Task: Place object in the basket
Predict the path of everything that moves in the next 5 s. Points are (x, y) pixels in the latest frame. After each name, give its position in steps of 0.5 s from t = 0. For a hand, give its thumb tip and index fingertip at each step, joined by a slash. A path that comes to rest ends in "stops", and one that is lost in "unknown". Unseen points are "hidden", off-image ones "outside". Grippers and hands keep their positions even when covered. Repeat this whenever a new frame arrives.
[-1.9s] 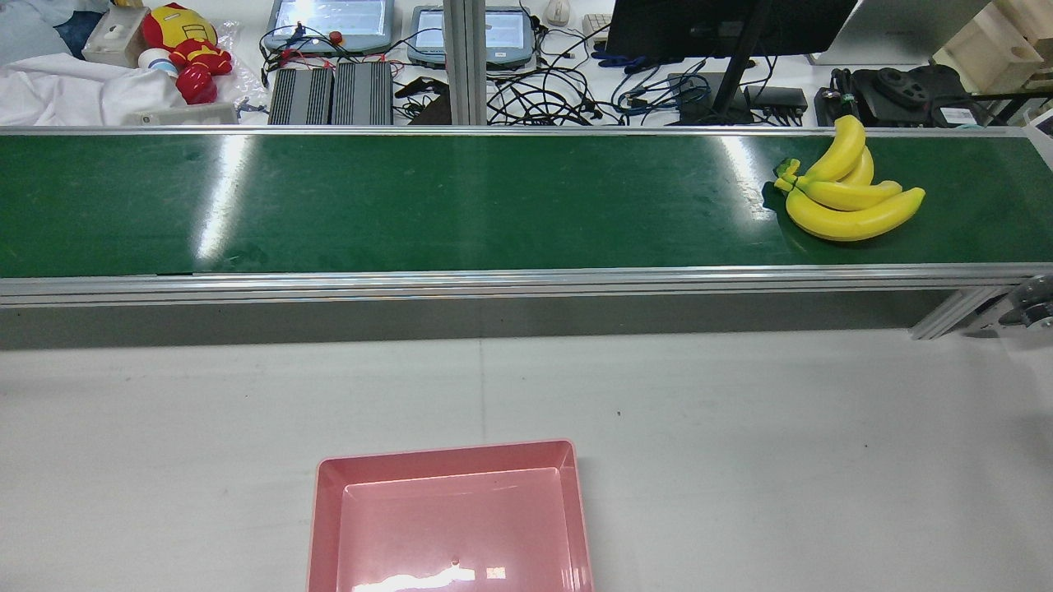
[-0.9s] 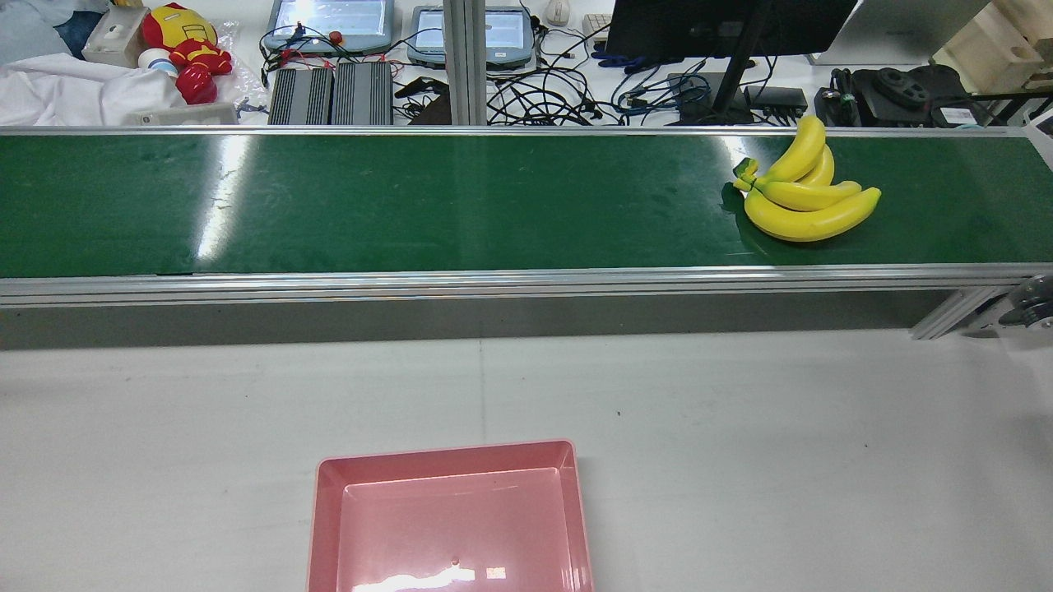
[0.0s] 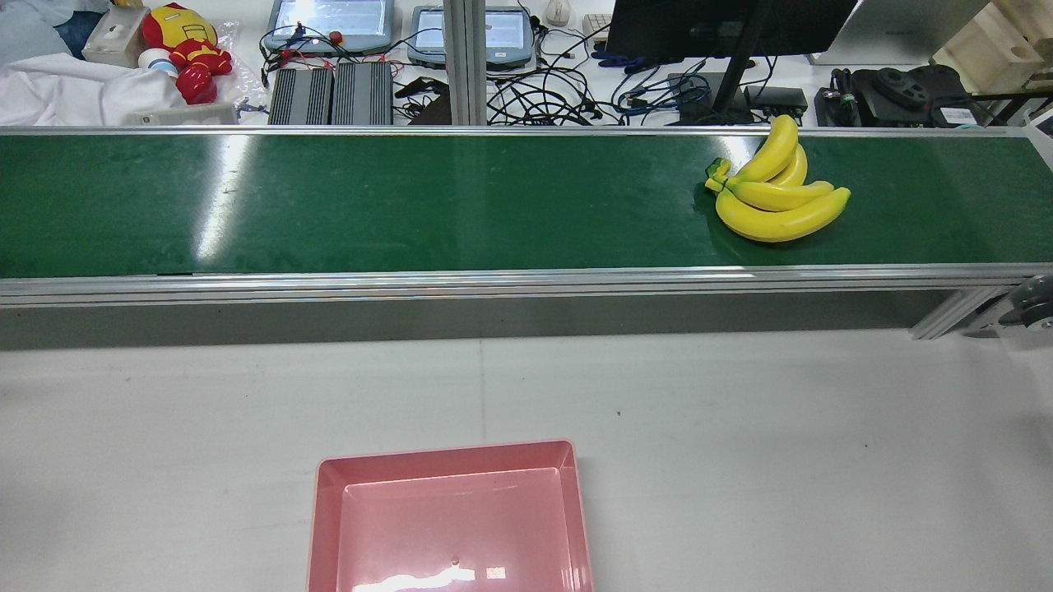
yellow banana bunch: (775, 187) (758, 187) (737, 187) (715, 187) (696, 187) (678, 187) (663, 187) (645, 187) (623, 187) (603, 187) (584, 187)

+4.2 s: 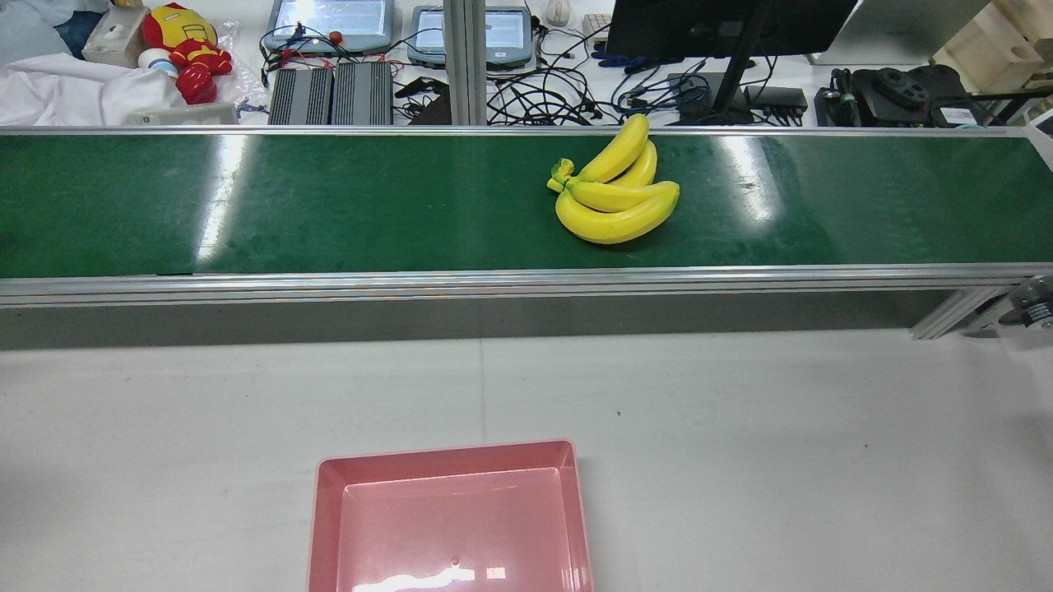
yellow banana bunch: (614, 187) (595, 187) (576, 187) (559, 187) (543, 187) (530, 187) (513, 187) (487, 187) (464, 187) (445, 187) (424, 187)

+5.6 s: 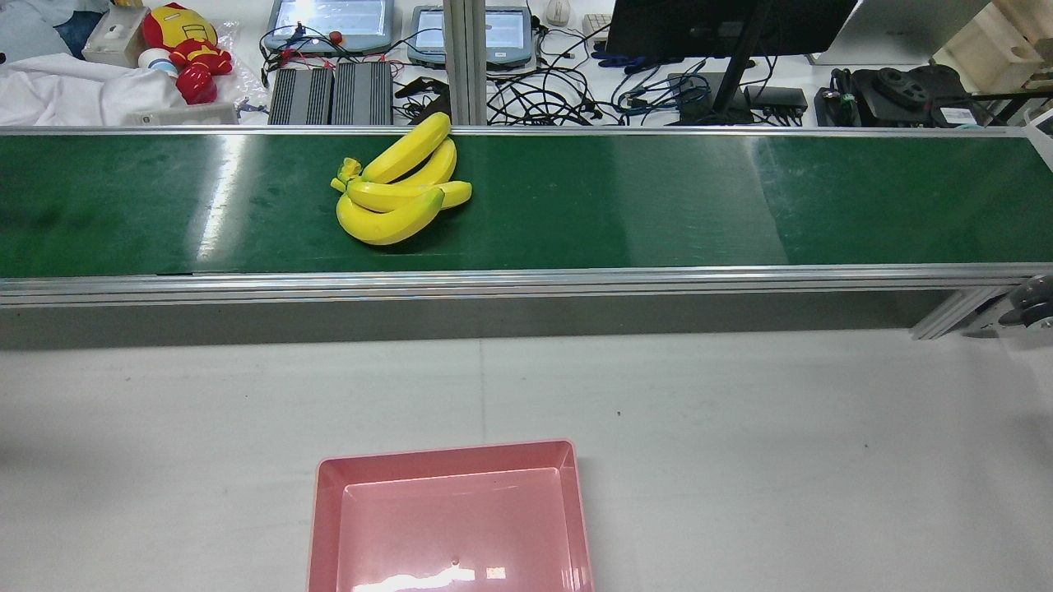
yellow banana bunch: (400, 187) (378, 187) (358, 187) (339, 187) (317, 187) (298, 187) (279, 187) (261, 187) (241, 187) (219, 187) (210, 187)
white and black robot hand: outside outside (0, 141)/(7, 23) (29, 146)/(33, 21) (82, 168)/(87, 37) (121, 189)/(129, 55) (151, 197)/(158, 61) (180, 205)/(187, 68) (197, 217)/(206, 80) (204, 231)/(217, 97) (207, 237)/(223, 104)

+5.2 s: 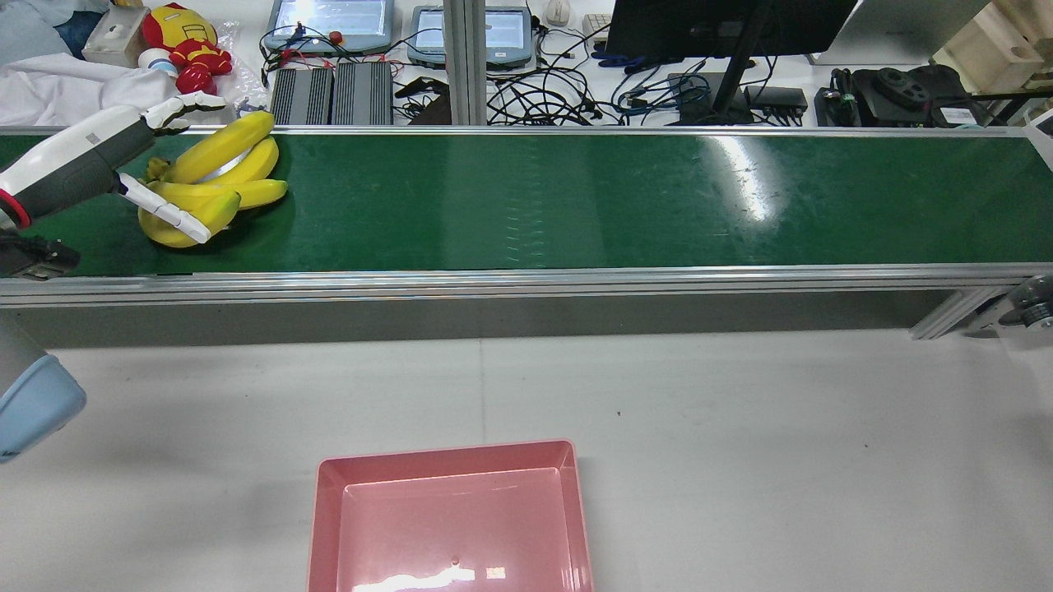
yellow banana bunch: (209, 187) (176, 187) (164, 184) (158, 182) (151, 181) (151, 185) (268, 300) (321, 393) (392, 524) (420, 535) (472, 560)
white and black robot hand: (207, 237)/(224, 104) (212, 242)/(225, 120) (209, 225)/(199, 155) (205, 219)/(191, 151) (201, 212)/(182, 148) (203, 211)/(180, 151) (297, 322)/(285, 265) (342, 422)/(338, 359) (408, 561)/(408, 487) (399, 561)/(429, 475) (374, 557)/(467, 445)

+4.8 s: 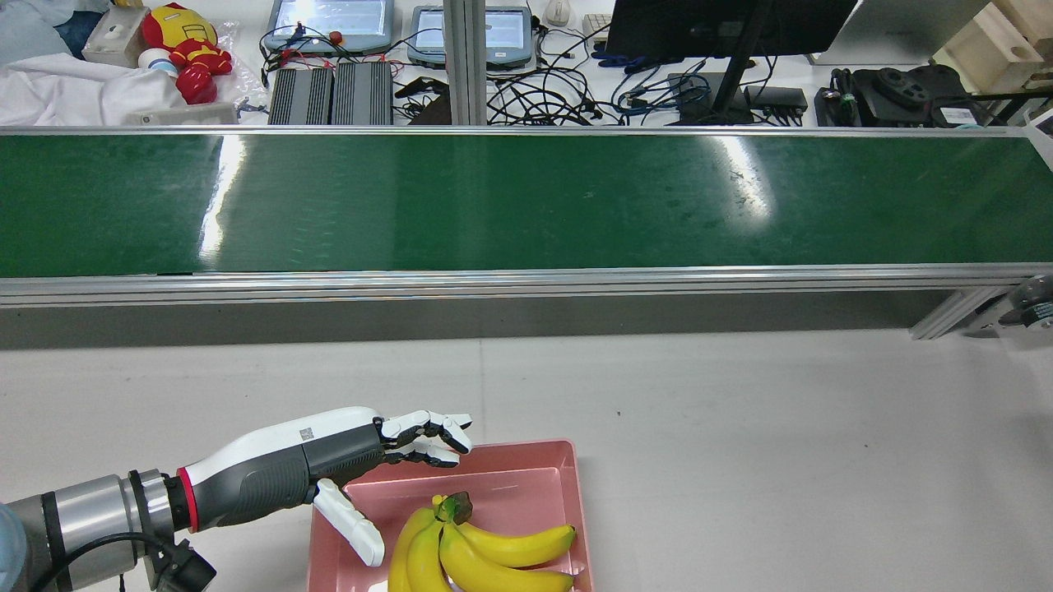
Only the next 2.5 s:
white and black robot hand: (375, 559)/(467, 449) (371, 554)/(467, 437) (301, 534)/(427, 388) (209, 410)/(315, 298) (121, 295)/(203, 223) (93, 260)/(169, 197)

